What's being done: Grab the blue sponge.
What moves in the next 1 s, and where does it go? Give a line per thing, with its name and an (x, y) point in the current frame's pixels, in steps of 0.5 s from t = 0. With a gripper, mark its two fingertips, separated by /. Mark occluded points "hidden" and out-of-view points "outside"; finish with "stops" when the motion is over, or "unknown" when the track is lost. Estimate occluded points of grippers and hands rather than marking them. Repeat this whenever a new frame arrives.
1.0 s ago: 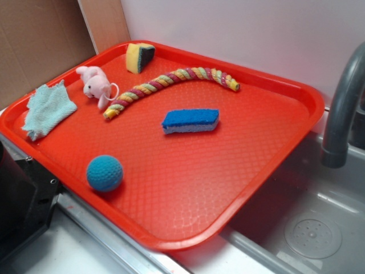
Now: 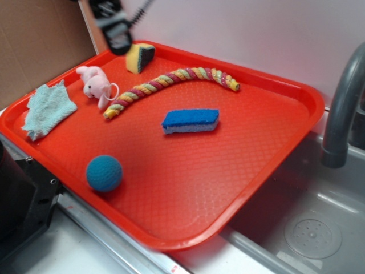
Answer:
robot's right gripper: (125, 29)/(135, 51) (182, 99)/(190, 126) (184, 114)/(192, 135)

